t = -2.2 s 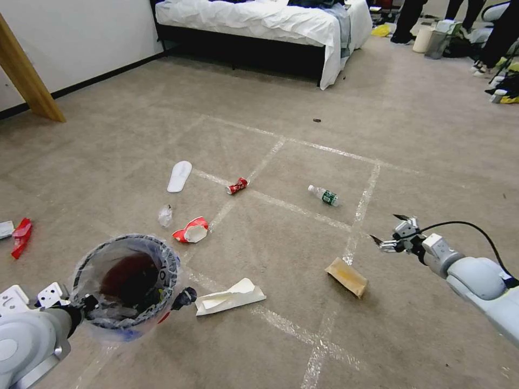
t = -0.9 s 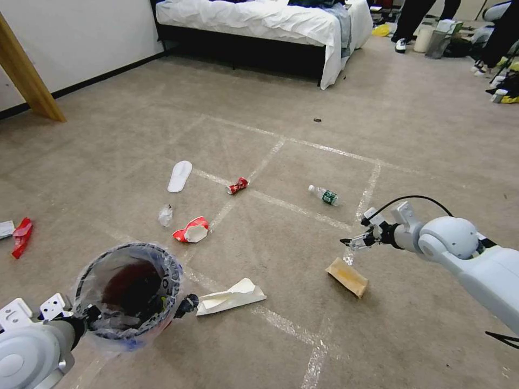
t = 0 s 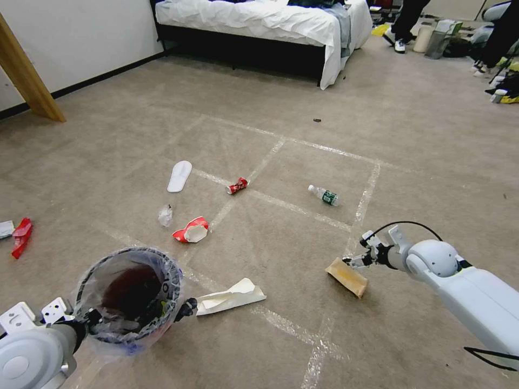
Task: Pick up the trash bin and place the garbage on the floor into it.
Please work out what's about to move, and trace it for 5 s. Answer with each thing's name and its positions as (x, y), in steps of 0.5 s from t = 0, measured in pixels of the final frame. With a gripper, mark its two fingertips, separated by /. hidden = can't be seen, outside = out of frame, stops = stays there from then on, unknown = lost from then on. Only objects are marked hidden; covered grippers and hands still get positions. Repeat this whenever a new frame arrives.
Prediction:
brown paper bag: (346, 277) (346, 277) (346, 277) (346, 277) (344, 279) (342, 280) (347, 232) (326, 186) (262, 162) (185, 165) (134, 212)
robot's left gripper: (98, 317)/(98, 317) (99, 318)/(99, 318) (101, 319)/(101, 319) (102, 317)/(102, 317) (102, 315)/(102, 315) (103, 315)/(103, 315) (104, 315)/(105, 315) (106, 310)/(106, 309) (107, 310)/(107, 310) (103, 316)/(103, 316) (102, 320)/(102, 320)
robot's right gripper: (365, 247)/(344, 261) (363, 260)/(341, 272) (360, 262)/(339, 273) (361, 266)/(340, 276) (354, 270)/(337, 278) (346, 274)/(341, 277) (343, 264)/(343, 264) (360, 143)/(360, 143) (280, 124)/(280, 124) (186, 177)/(186, 177) (137, 224)/(137, 224)

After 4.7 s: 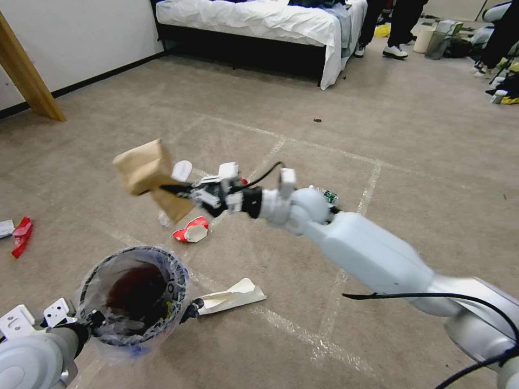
trash bin with plastic liner: (133, 301) (134, 303) (135, 303) (134, 304) (135, 305) (134, 307) (131, 307) (125, 308) (109, 314) (101, 317) (106, 313)
brown paper bag: (152, 180) (125, 229) (127, 257) (130, 274) (129, 282) (132, 280) (138, 286) (141, 304) (126, 310) (118, 313) (123, 311)
robot's left gripper: (102, 318)/(102, 318) (102, 320)/(103, 320) (104, 319)/(104, 319) (104, 321)/(104, 321) (106, 321)/(106, 321) (101, 325)/(101, 325) (100, 324)/(101, 324) (98, 327)/(98, 326) (84, 336)/(84, 336) (64, 338)/(64, 338) (73, 333)/(73, 333)
robot's right gripper: (162, 189)/(162, 189) (132, 235)/(132, 236) (142, 261)/(142, 261) (142, 276)/(142, 276) (144, 281)/(143, 288) (142, 269)/(141, 299) (150, 265)/(149, 306) (139, 269)/(139, 312) (131, 150)/(119, 191) (204, 155)/(197, 186) (216, 231)/(221, 261)

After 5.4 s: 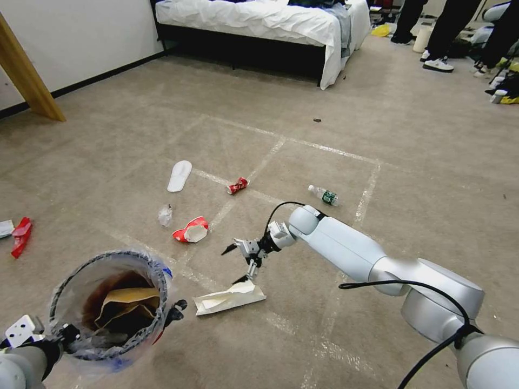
trash bin with plastic liner: (111, 310) (113, 311) (114, 312) (116, 313) (120, 314) (124, 316) (126, 316) stops
brown paper bag: (128, 308) (130, 309) (131, 310) (133, 311) (136, 313) (139, 313) (142, 314) stops
robot's left gripper: (78, 332)/(78, 332) (79, 332)/(80, 332) (81, 333)/(81, 333) (83, 334)/(83, 334) (86, 335)/(86, 334) (90, 336)/(90, 336) (92, 336)/(93, 336) stops
robot's right gripper: (224, 253)/(235, 281) (233, 264)/(245, 291) (231, 269)/(242, 296) (231, 275)/(240, 303) (241, 283)/(248, 311) (250, 282)/(255, 309) (252, 277)/(255, 304) (246, 272)/(249, 299) (244, 275)/(246, 301) (243, 286)/(244, 305) (245, 293)/(245, 298)

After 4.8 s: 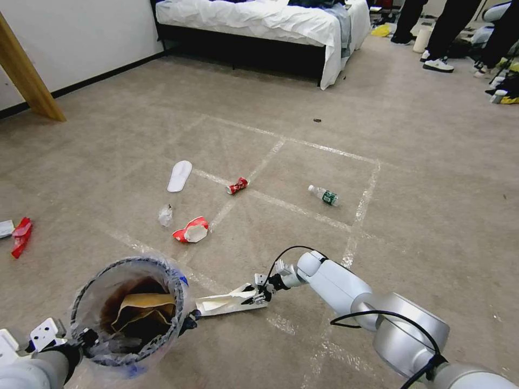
white paper bag: (232, 301) (223, 290) (207, 239) (155, 149) (109, 188) (91, 247) (163, 255) (187, 250) (153, 264) (150, 269) (149, 272)
robot's right gripper: (244, 291)/(244, 302) (244, 294)/(244, 294) (225, 225)/(225, 226) (199, 140)/(199, 141) (145, 150)/(145, 150) (148, 230)/(148, 231) (206, 228)/(206, 228) (215, 220)/(215, 221) (175, 232)/(175, 232) (167, 239)/(167, 240) (172, 243)/(172, 243)

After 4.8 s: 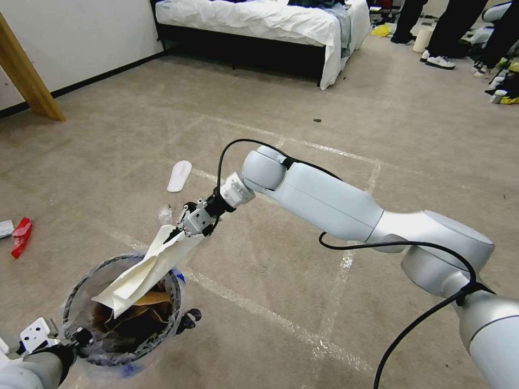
white paper bag: (148, 271) (151, 274) (138, 259) (140, 261) (143, 263) (145, 271) (140, 276) (133, 280) (143, 301) (145, 299) (144, 305)
robot's right gripper: (170, 241)/(170, 242) (172, 246)/(172, 246) (160, 228)/(160, 228) (151, 224)/(151, 225) (156, 232)/(156, 232) (157, 239)/(157, 239) (151, 245)/(151, 245) (145, 248)/(145, 248) (131, 248)/(145, 257) (120, 237)/(155, 259) (108, 121)/(111, 174)

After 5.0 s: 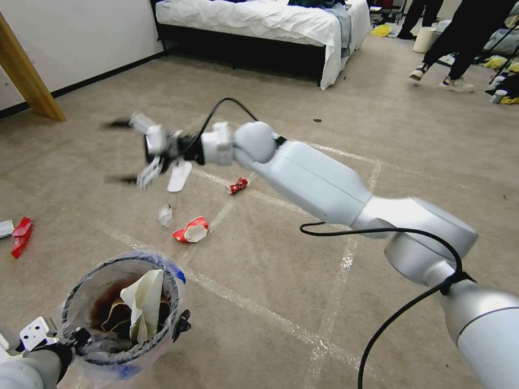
trash bin with plastic liner: (122, 314) (115, 321) (102, 323) (92, 326) (91, 320) (92, 323) (90, 323) (89, 324) (89, 323) (92, 323) (96, 319)
brown paper bag: (135, 317) (128, 323) (116, 325) (105, 327) (105, 323) (105, 326) (104, 326) (103, 327) (103, 327) (106, 326) (109, 323)
white paper bag: (144, 305) (138, 310) (127, 312) (118, 314) (117, 308) (118, 311) (116, 312) (115, 313) (115, 312) (118, 312) (122, 309)
robot's left gripper: (87, 335)/(87, 334) (79, 342)/(79, 342) (61, 347)/(62, 347) (53, 347)/(53, 347) (55, 343)/(56, 343) (55, 348)/(55, 347) (52, 352)/(52, 352) (51, 351)/(51, 351) (52, 349)/(52, 348) (55, 347)/(56, 346) (59, 343)/(60, 343)
robot's right gripper: (108, 121)/(111, 174) (229, 81)/(200, 99) (314, 144)/(281, 150) (329, 180)/(295, 184) (333, 201)/(298, 206) (328, 213)/(293, 221) (324, 213)/(290, 221) (321, 210)/(287, 219) (320, 208)/(287, 217) stops

